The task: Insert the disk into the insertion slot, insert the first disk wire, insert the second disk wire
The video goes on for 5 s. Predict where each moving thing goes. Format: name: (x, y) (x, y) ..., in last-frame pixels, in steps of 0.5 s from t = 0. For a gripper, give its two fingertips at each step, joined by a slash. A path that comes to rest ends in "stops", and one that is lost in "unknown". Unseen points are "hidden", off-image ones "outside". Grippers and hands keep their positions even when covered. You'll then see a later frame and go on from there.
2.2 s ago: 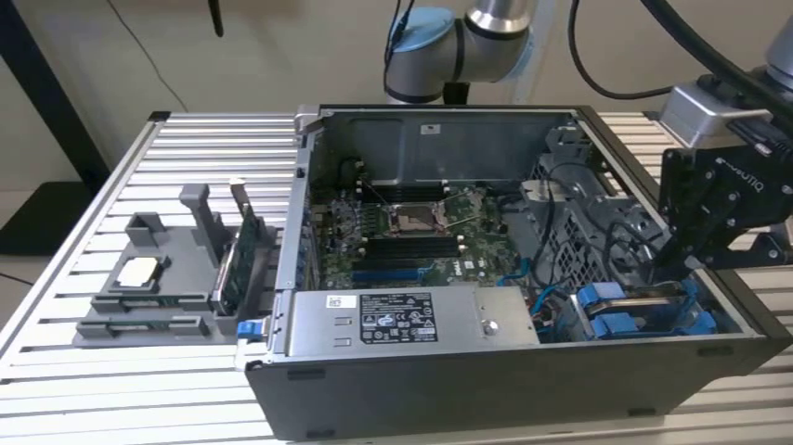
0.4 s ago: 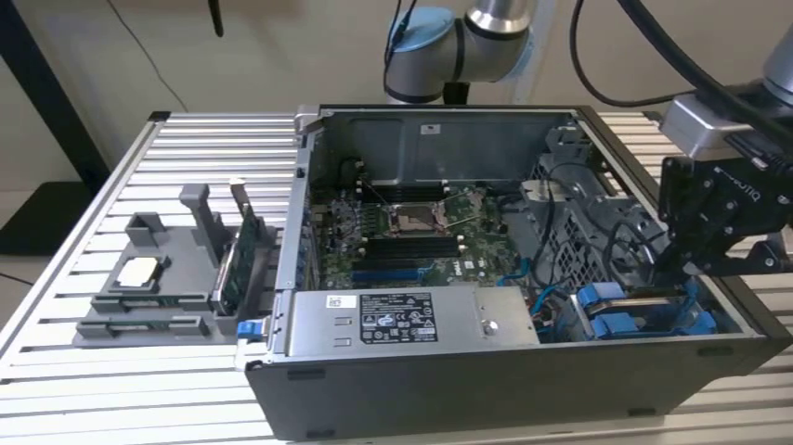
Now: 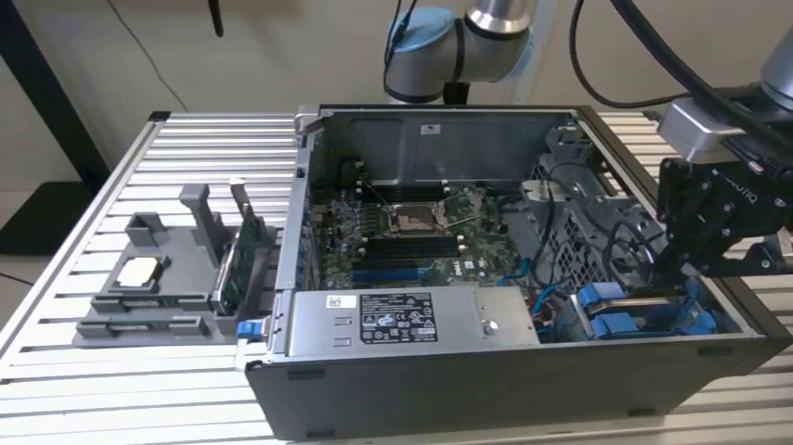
gripper: (664, 272)/(670, 280) (662, 272)/(668, 280) (662, 273)/(668, 281) (662, 274)/(668, 282) (660, 276)/(666, 284) (658, 279)/(664, 287) (657, 281)/(662, 289) (656, 283)/(661, 291) (655, 284)/(660, 292) (654, 285)/(659, 293) (659, 271)/(669, 286)

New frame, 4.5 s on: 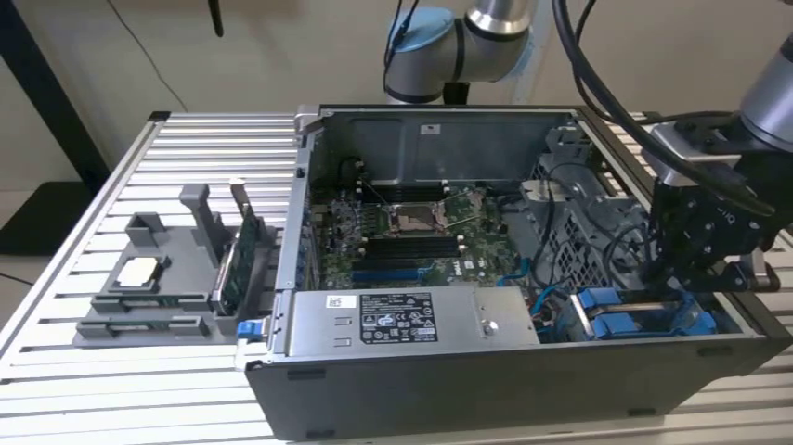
gripper: (654, 285)/(659, 293) (659, 271)/(669, 286) (667, 261)/(677, 276) (671, 255)/(682, 271) (675, 251)/(686, 266) (675, 251)/(686, 266) (675, 251)/(686, 266) (677, 251)/(688, 266) (680, 250)/(691, 266) stops

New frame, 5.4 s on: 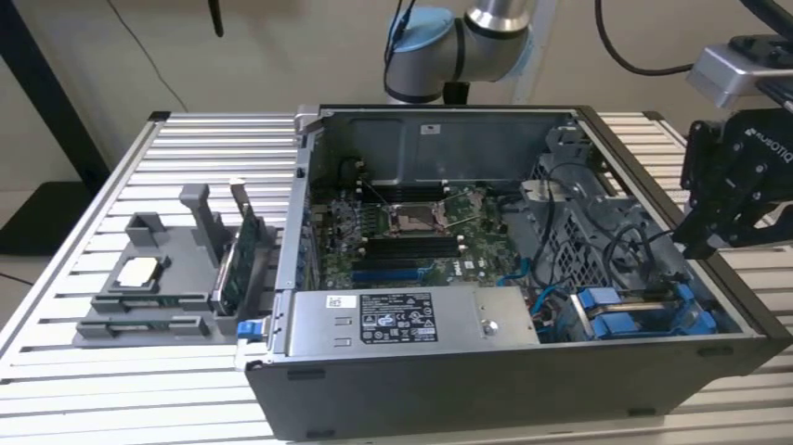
gripper: (684, 240)/(695, 255) (685, 233)/(696, 248) (684, 232)/(695, 246) (684, 231)/(695, 246) (685, 231)/(697, 245) (692, 230)/(704, 245) (698, 231)/(709, 245) stops

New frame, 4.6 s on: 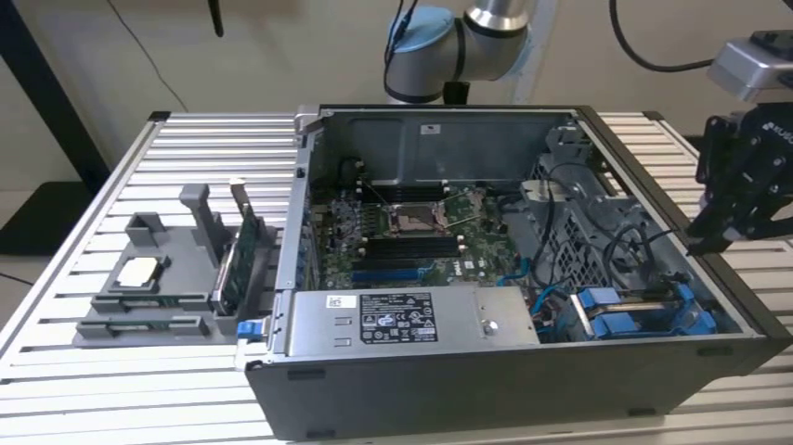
black disk wire: (631, 244) (631, 244) (631, 244) (631, 244) (631, 243) (631, 242) (629, 241) (628, 239) (624, 237) (621, 235) (618, 234)
gripper: (699, 234)/(710, 249) (698, 237)/(709, 251) (696, 239)/(706, 253) (693, 238)/(702, 251) (696, 241)/(700, 247) (697, 241)/(700, 246) (697, 237)/(701, 242) (694, 234)/(698, 238) (691, 230)/(695, 234) (688, 227)/(691, 231) (682, 226)/(685, 231)

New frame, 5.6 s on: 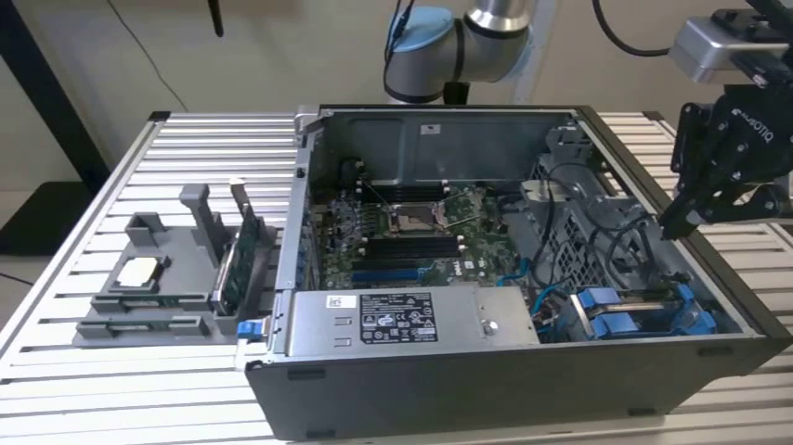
black disk wire: (615, 231) (608, 230) (603, 230) (599, 228) (597, 228) (596, 229) (595, 230) stops
gripper: (672, 226)/(675, 231) (660, 226)/(663, 231) (647, 227)/(649, 232) (640, 227)/(642, 232) (640, 227)/(642, 232) (639, 229)/(641, 234) (637, 231)/(640, 236) (636, 232)/(639, 237) (636, 233)/(639, 238) (635, 237)/(637, 242) (633, 242)/(636, 246)

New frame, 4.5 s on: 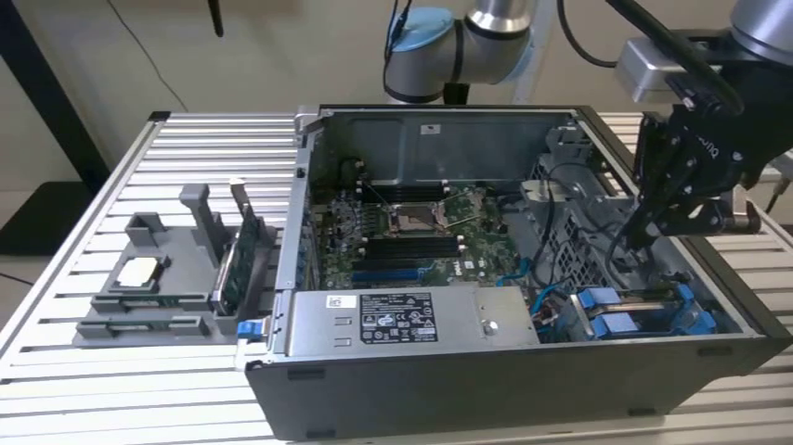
black disk wire: (595, 232) (594, 235) (593, 237) (592, 240) (592, 241) (591, 243) (591, 244) (591, 244) (593, 245) stops
gripper: (635, 237)/(637, 242) (633, 242)/(636, 246) (632, 246)/(634, 251) (631, 250)/(634, 255) (630, 255)/(633, 260) (630, 258)/(632, 263) (630, 259)/(632, 264) (630, 259)/(632, 264) (630, 261)/(632, 266) (633, 265)/(636, 270) (636, 270)/(639, 275)

